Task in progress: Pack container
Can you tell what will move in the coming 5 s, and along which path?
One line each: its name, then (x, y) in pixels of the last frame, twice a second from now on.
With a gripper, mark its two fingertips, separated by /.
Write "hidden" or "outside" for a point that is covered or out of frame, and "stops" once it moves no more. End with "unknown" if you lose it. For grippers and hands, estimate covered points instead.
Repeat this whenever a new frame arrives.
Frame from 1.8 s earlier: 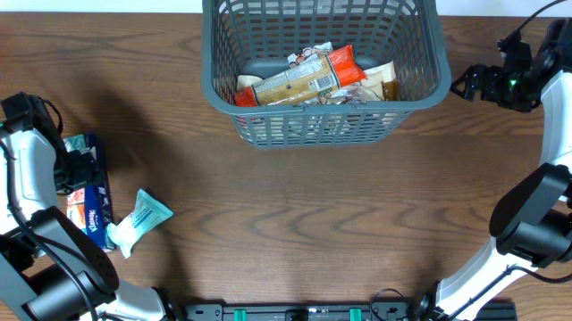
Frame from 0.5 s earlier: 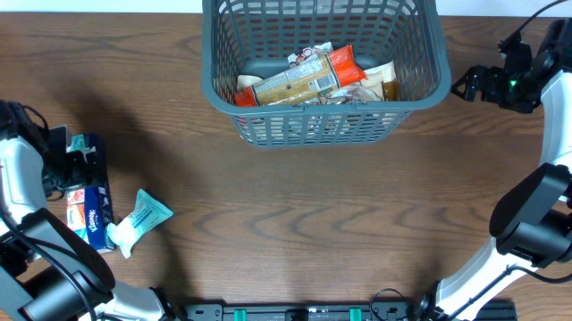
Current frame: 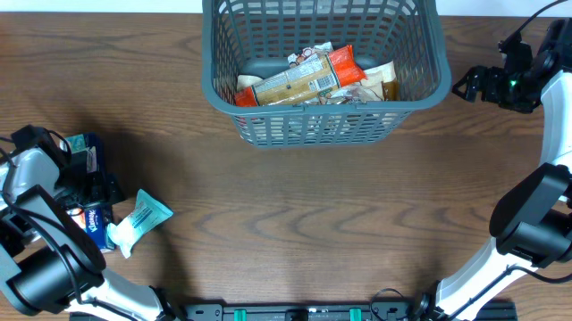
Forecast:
blue Kleenex tissue multipack: (88, 193) (91, 189) (83, 140) (172, 89) (261, 37) (324, 28) (312, 69) (308, 91) (308, 105) (308, 117) (308, 117)
small teal wipes packet: (139, 221) (149, 219) (173, 210) (173, 210) (173, 210) (173, 210) hidden (173, 210) stops
robot's left gripper: (78, 202)/(118, 193) (97, 197)/(103, 195) (91, 143)/(98, 140) (141, 0)/(152, 4) outside (307, 23)/(310, 31) (295, 37)/(306, 77) outside/(288, 45) (115, 73)/(170, 106) (125, 155)/(173, 171) (147, 182)/(189, 193)

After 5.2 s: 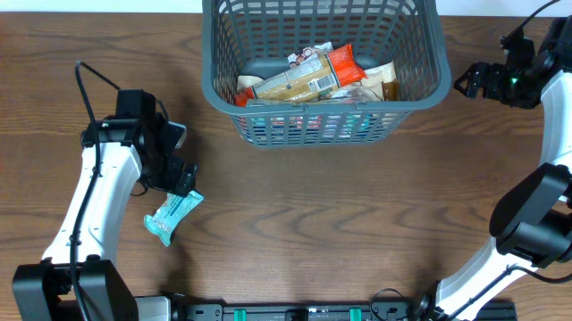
small teal wipes packet: (173, 210) (173, 210) (173, 210) (173, 212) (169, 185) (177, 138) (246, 86) (316, 34) (307, 63) (294, 79) (282, 82)
robot's left gripper: (148, 162)/(189, 178) (147, 185)/(183, 207) (153, 189)/(189, 208) (163, 199)/(183, 209) (175, 203)/(176, 204) (150, 101)/(152, 102) outside (318, 30)/(318, 32) (306, 59)/(306, 61) (302, 46)/(305, 74) outside/(266, 20)
robot's right gripper: (461, 85)/(500, 93) (462, 82)/(501, 90) (461, 82)/(501, 90) (461, 83)/(500, 91) (461, 83)/(500, 91) (461, 83)/(500, 92) (461, 83)/(500, 92) (460, 86)/(499, 95) (460, 87)/(498, 95) (459, 88)/(498, 97) (461, 62)/(500, 69)

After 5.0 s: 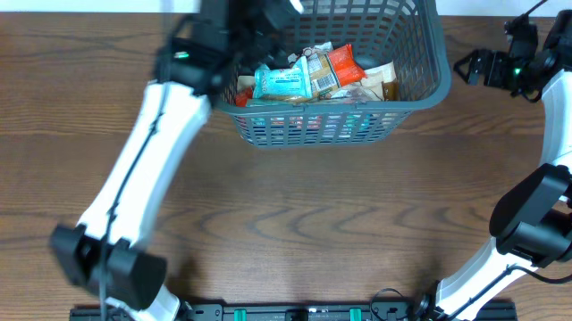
robot's left gripper: outside/(266, 20) (112, 50)/(172, 72) (115, 117)/(172, 128) (135, 159)/(188, 167) (146, 184)/(195, 188) stops
robot's right gripper: (461, 62)/(500, 69) (491, 23)/(538, 27) (502, 61)/(559, 69) (448, 124)/(497, 129) (425, 168)/(472, 168) (424, 169)/(472, 169) (425, 172)/(473, 172) (406, 201)/(457, 192) (396, 180)/(450, 165) (400, 176)/(453, 166) (401, 180)/(450, 177)

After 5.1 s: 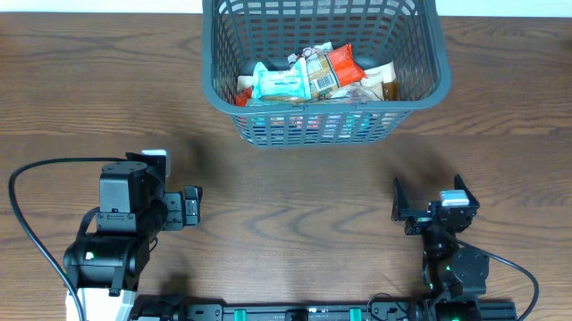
robot's left gripper: (147, 183)/(195, 186) (147, 183)/(195, 186) (147, 183)/(195, 186) (147, 183)/(195, 186) (136, 180)/(188, 184) (128, 166)/(182, 167) (123, 171)/(177, 169) (147, 177)/(196, 181) (154, 177)/(202, 183) stops

